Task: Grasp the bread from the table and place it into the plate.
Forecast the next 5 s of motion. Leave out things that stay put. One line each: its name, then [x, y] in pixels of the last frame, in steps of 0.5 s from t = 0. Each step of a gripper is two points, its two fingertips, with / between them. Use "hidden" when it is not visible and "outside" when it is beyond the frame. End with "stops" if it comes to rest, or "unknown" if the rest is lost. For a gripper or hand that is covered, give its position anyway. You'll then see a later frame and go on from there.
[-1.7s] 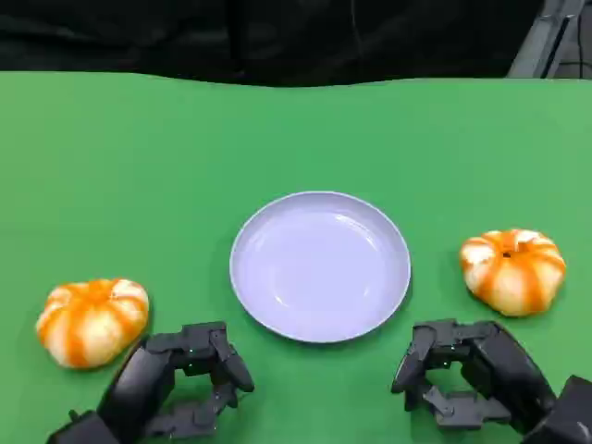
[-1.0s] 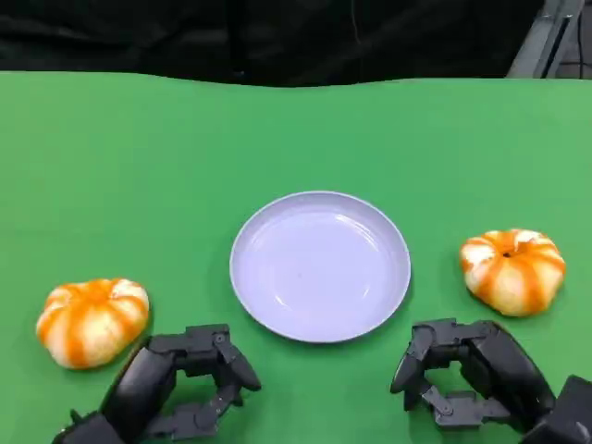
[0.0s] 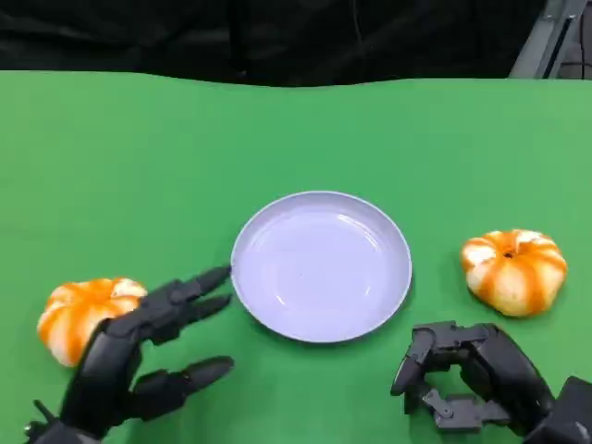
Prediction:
orange striped bread: [92, 322] [92, 322] [92, 322] [93, 321] [94, 320] [96, 316] [101, 312] [108, 309] [112, 307] [121, 303] [153, 284]
left gripper: [231, 362]/[229, 269] [190, 358]/[181, 258] [150, 355]/[132, 246] [131, 362]/[115, 258] [118, 368]/[106, 272] [107, 364]/[98, 271] [109, 359]/[107, 275] [117, 355]/[121, 276] [125, 350]/[127, 286] [132, 348]/[132, 290] [164, 333]/[164, 272]

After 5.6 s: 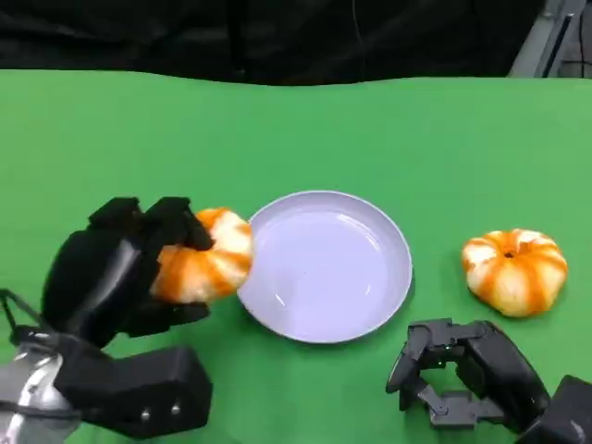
orange striped bread: [198, 256] [233, 245] [269, 235] [294, 219] [306, 218] [315, 239] [330, 250] [334, 257] [329, 267] [325, 276] [326, 282]
left gripper: [208, 311]/[210, 246] [240, 298]/[245, 235] [272, 286]/[281, 224] [296, 268]/[306, 207] [303, 261]/[320, 204] [306, 273]/[330, 224] [315, 281]/[347, 232] [321, 279]/[354, 226] [323, 273]/[352, 218] [326, 267]/[349, 209] [321, 257]/[344, 198]
right gripper: [408, 379]/[388, 390] [404, 379]/[383, 391] [401, 379]/[379, 391] [398, 380]/[376, 392] [395, 379]/[374, 390] [387, 381]/[366, 392] [379, 385]/[358, 397] [377, 386]/[356, 400] [375, 387]/[355, 401] stops

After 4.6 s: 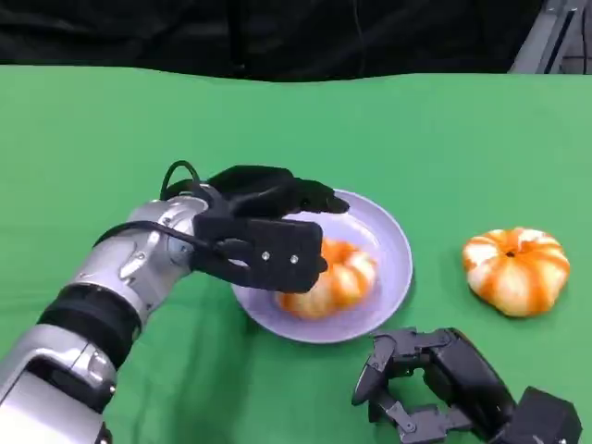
orange striped bread: [324, 278] [327, 283] [330, 288] stops
left gripper: [327, 265]/[349, 207] [319, 255]/[343, 196] [312, 245]/[337, 184] [292, 213]/[315, 155] [262, 200]/[286, 139] [237, 217]/[261, 154] [215, 240]/[238, 176] [209, 262]/[232, 200] [192, 293]/[217, 228] [174, 337]/[200, 271] [185, 368]/[207, 300]
right gripper: [374, 388]/[353, 403] [373, 389]/[353, 405] [373, 390]/[353, 406] [374, 393]/[354, 408] [377, 395]/[357, 412] [379, 398]/[360, 415] [381, 401]/[364, 418] [383, 401]/[365, 418] [385, 399]/[367, 414] stops

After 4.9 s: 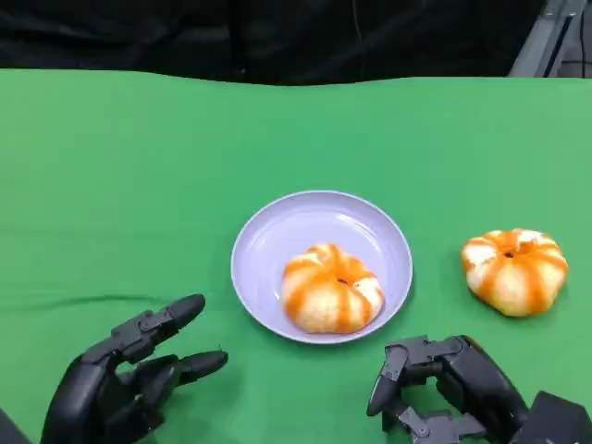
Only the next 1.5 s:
left gripper: [178, 365]/[204, 299] [215, 381]/[221, 305] [227, 376]/[245, 338] [220, 378]/[239, 379]

